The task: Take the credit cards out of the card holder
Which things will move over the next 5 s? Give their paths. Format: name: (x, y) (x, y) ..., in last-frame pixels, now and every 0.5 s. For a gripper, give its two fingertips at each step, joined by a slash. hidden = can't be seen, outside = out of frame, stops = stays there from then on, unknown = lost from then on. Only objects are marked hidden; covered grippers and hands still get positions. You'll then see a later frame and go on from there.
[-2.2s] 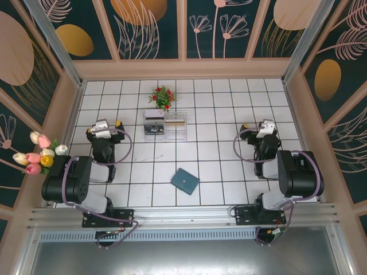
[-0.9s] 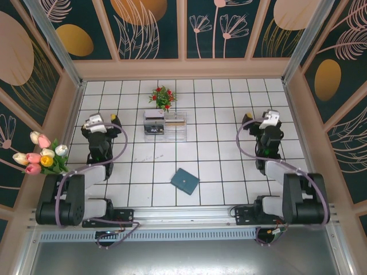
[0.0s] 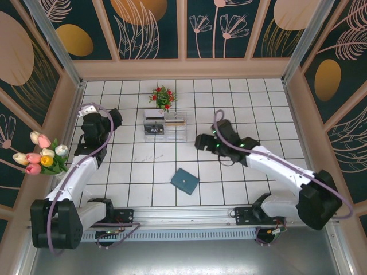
blue card holder: (185, 181) (185, 181) (188, 179) (203, 167) (205, 165) (204, 165) (203, 165) stops
robot's left gripper: (94, 121)/(113, 111) (94, 121)/(113, 112) (95, 122)/(113, 112) (95, 122)/(113, 113) (99, 123)/(117, 114) (113, 121)/(130, 114) (128, 122)/(146, 120) (163, 135)/(179, 138) (181, 149)/(191, 151) (188, 156)/(196, 159) (190, 159)/(194, 161)
robot's right gripper: (199, 142)/(216, 145) (173, 175)/(190, 172) (179, 180)/(195, 175) (190, 160)/(205, 157) (187, 150)/(202, 150) (187, 152)/(201, 153) (190, 152)/(204, 155) (208, 168)/(217, 174) (209, 164)/(214, 168) stops

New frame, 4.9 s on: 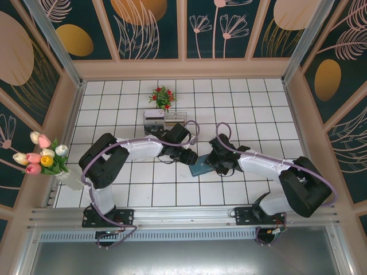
blue card holder: (201, 165) (200, 164) (195, 165) (191, 165) (187, 165) (187, 165) (187, 165) (187, 164) (188, 162) stops
robot's left gripper: (190, 159)/(195, 161) (189, 159)/(189, 159) (174, 164)/(178, 164) (175, 165)/(182, 165) (172, 164)/(179, 163) (177, 167)/(182, 164) (177, 167)/(182, 164) (177, 167)/(182, 165) (179, 165)/(180, 165) (181, 160)/(181, 160) (181, 159)/(181, 159)
robot's right gripper: (208, 163)/(213, 166) (205, 151)/(211, 155) (201, 151)/(206, 155) (196, 157)/(199, 159) (190, 151)/(194, 153) (188, 159)/(193, 160) (189, 162)/(193, 163) (189, 162)/(193, 163) (189, 161)/(193, 163) (192, 154)/(199, 157) (187, 154)/(194, 156)

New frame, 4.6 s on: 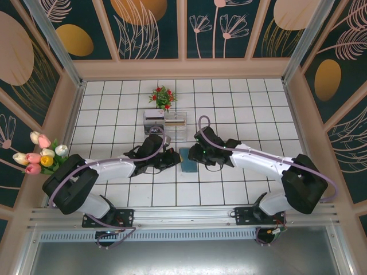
blue card holder: (189, 160) (187, 160) (186, 161) (185, 160) (183, 159) (183, 160) (183, 161) (184, 160) (182, 159) stops
robot's left gripper: (181, 160)/(181, 160) (181, 158)/(181, 158) (180, 158)/(180, 158) (178, 160)/(178, 160) (176, 159)/(177, 159) (176, 159)/(176, 159) (175, 161)/(175, 160) (167, 160)/(178, 157) (156, 156)/(172, 149) (162, 157)/(175, 150) (166, 160)/(176, 155)
robot's right gripper: (192, 155)/(199, 158) (186, 153)/(193, 155) (187, 158)/(193, 159) (189, 159)/(194, 160) (196, 159)/(201, 160) (188, 158)/(196, 159) (190, 157)/(194, 157) (195, 156)/(196, 156) (188, 149)/(189, 149) (185, 149)/(186, 149) (185, 149)/(185, 149)

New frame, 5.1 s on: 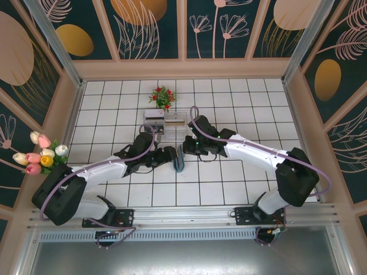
robot's left gripper: (166, 160)/(176, 155) (168, 161)/(174, 158) (164, 161)/(170, 159) (163, 162)/(169, 160) (160, 162)/(167, 160) (162, 155)/(164, 155) (168, 159)/(168, 159) (165, 162)/(165, 162) stops
robot's right gripper: (185, 149)/(185, 149) (185, 148)/(185, 148) (195, 150)/(196, 151) (195, 147)/(202, 148) (178, 157)/(181, 157) (172, 157)/(173, 158) (172, 159)/(173, 159) (174, 154)/(175, 154) (175, 155)/(178, 155) (176, 157)/(178, 158) (174, 158)/(176, 159)

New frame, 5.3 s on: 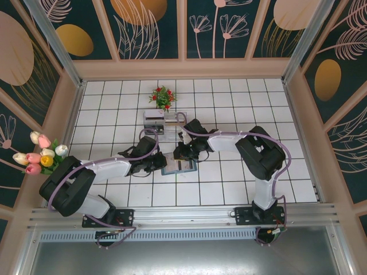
robot's right gripper: (175, 159)/(176, 159) (176, 159)/(178, 159) (177, 158)/(180, 158) (173, 160)/(177, 161) (175, 163)/(179, 164) (175, 165)/(177, 165) (177, 165)/(178, 165) (179, 165)/(179, 165) stops

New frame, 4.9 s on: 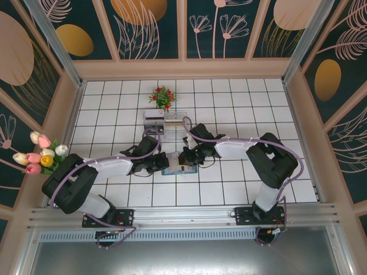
pale pink patterned card: (175, 162) (180, 161) (188, 158) (183, 135) (181, 129) (180, 124) hidden hidden hidden (155, 115) (155, 115)
robot's left gripper: (167, 164)/(168, 164) (167, 164)/(167, 164) (168, 157)/(172, 156) (170, 137)/(179, 132) (177, 127)/(180, 124) (177, 121)/(177, 121) (166, 105)/(166, 105) (165, 111)/(165, 111) (155, 115)/(155, 115) (156, 112)/(156, 112) (156, 112)/(156, 112)
robot's right gripper: (179, 164)/(180, 164) (183, 163)/(183, 163) (191, 159)/(191, 160) (187, 139)/(187, 139) (185, 129)/(185, 130) (186, 129)/(187, 130) (196, 126)/(204, 135) (203, 124)/(215, 132) (204, 119)/(218, 127) (202, 118)/(216, 127) (202, 117)/(215, 126)

